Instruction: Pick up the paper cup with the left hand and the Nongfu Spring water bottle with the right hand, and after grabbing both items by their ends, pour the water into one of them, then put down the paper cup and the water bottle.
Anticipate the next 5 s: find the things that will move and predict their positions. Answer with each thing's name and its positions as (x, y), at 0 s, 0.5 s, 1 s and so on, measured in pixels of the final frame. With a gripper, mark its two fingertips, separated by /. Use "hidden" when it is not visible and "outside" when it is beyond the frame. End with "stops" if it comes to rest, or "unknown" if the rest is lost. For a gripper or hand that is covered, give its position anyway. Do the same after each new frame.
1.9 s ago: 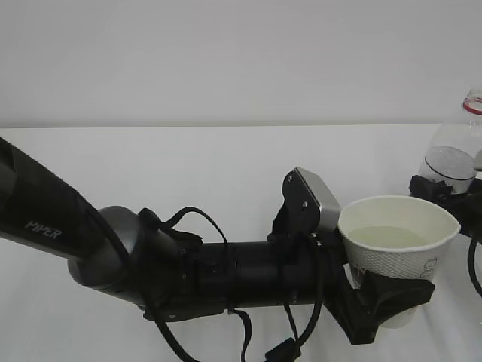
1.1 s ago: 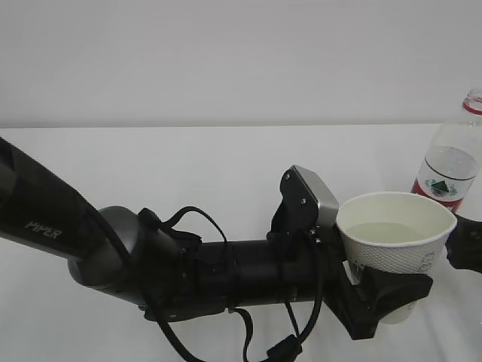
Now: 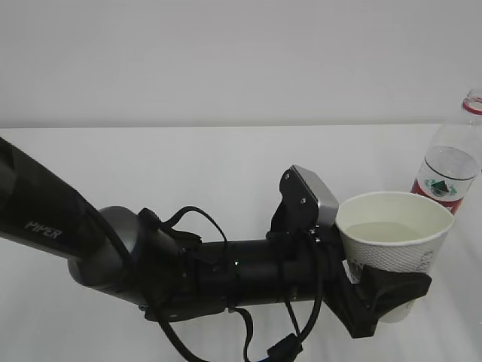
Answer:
white paper cup: (392, 253) (363, 225) (326, 199) (297, 179) (273, 174) (229, 184) (194, 169) (153, 159) (119, 159) (102, 159) (93, 158)
robot's left gripper: (391, 245)/(423, 280) (365, 222)/(396, 249) (322, 191)/(348, 209) (299, 173)/(323, 189) (276, 173)/(299, 188) (230, 182)/(252, 194) (196, 167)/(217, 177) (150, 161)/(173, 166) (123, 158)/(147, 162) (98, 160)/(125, 162) (87, 159)/(115, 159)
robot's right gripper: outside outside outside outside outside outside outside outside outside (480, 193)/outside (470, 180)/outside

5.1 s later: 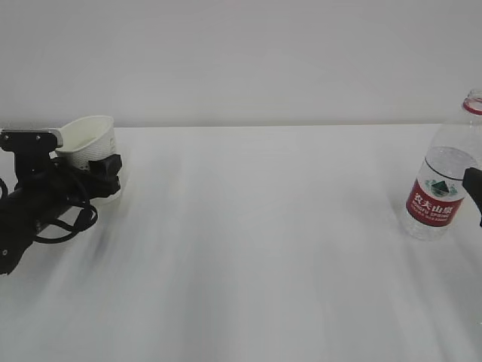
white paper cup: (91, 158) (90, 164) (90, 167) stops
robot's left gripper: (87, 159)/(115, 159) (86, 167)/(114, 168) (86, 167)/(114, 168) (84, 167)/(116, 168) (81, 166)/(119, 166) (77, 186)/(117, 183) (73, 204)/(113, 201) (60, 212)/(99, 208) (62, 183)/(98, 185) (41, 136)/(78, 137) (24, 111)/(61, 107)
robot's right gripper: (469, 180)/outside (465, 182)/outside (464, 183)/outside (464, 183)/outside (464, 183)/outside (464, 183)/outside (464, 183)/outside (462, 173)/outside (468, 131)/outside (472, 83)/outside outside

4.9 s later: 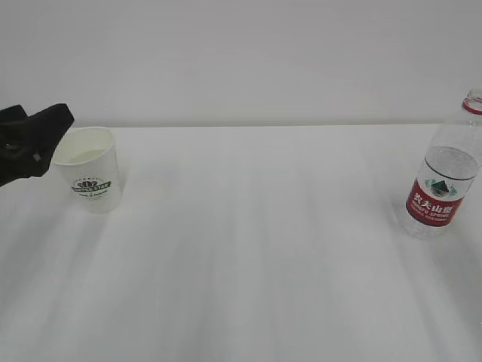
robot's left gripper: (27, 115)/(64, 113) (5, 87)/(41, 82) outside outside outside outside stops

